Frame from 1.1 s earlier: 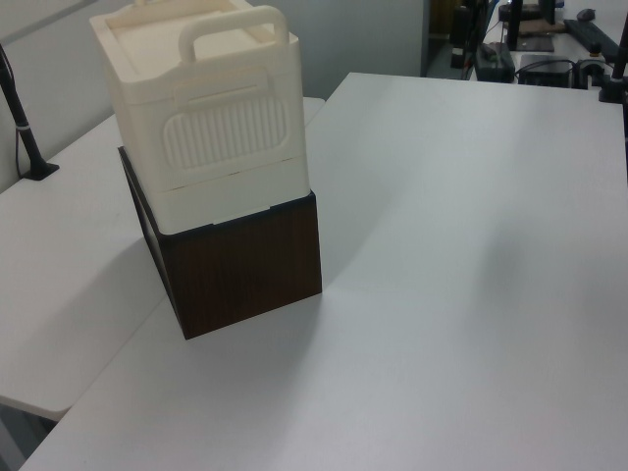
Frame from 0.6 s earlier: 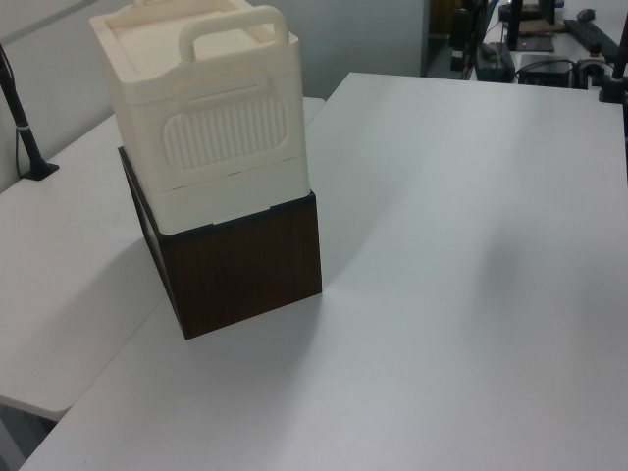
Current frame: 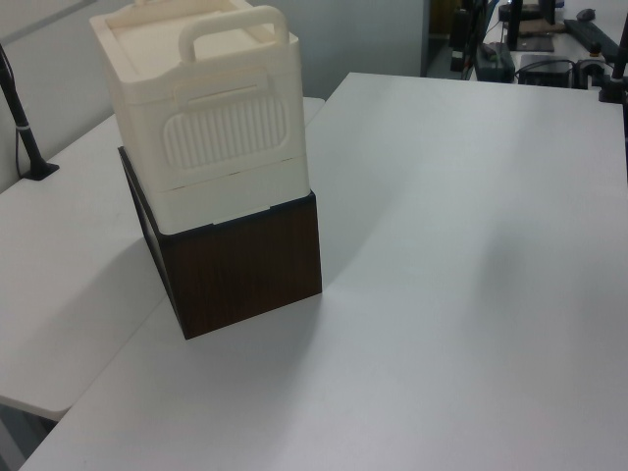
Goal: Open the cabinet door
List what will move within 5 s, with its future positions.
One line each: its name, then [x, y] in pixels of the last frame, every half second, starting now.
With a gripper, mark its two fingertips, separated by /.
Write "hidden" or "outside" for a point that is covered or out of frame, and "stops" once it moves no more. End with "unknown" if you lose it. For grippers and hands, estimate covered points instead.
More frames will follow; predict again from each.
gripper: [470, 54]/[457, 70] [452, 70]/[456, 88] [422, 67]/[434, 85] [388, 77]/[400, 82] [363, 87]/[371, 91] [333, 96]/[340, 101] [317, 104]/[323, 110] [311, 105]/[317, 111] [300, 106]/[305, 113] [297, 110]/[300, 113] [297, 110]/[299, 113]

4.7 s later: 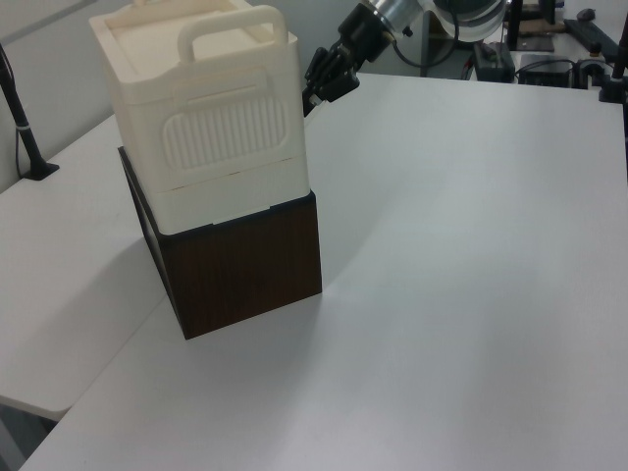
cream cabinet door: hidden hidden [281, 87] [284, 87] [298, 81] [316, 69] [320, 60] [317, 54] [315, 51] stops
gripper: [297, 110]/[299, 113] [297, 110]/[299, 113] [299, 110]/[302, 113] [308, 107]/[311, 109] [333, 96]/[339, 101] [369, 71]/[376, 76] [403, 49]/[410, 57] [428, 47]/[437, 57] [459, 39]/[469, 45] [463, 37]/[463, 44] [477, 44]/[472, 51]

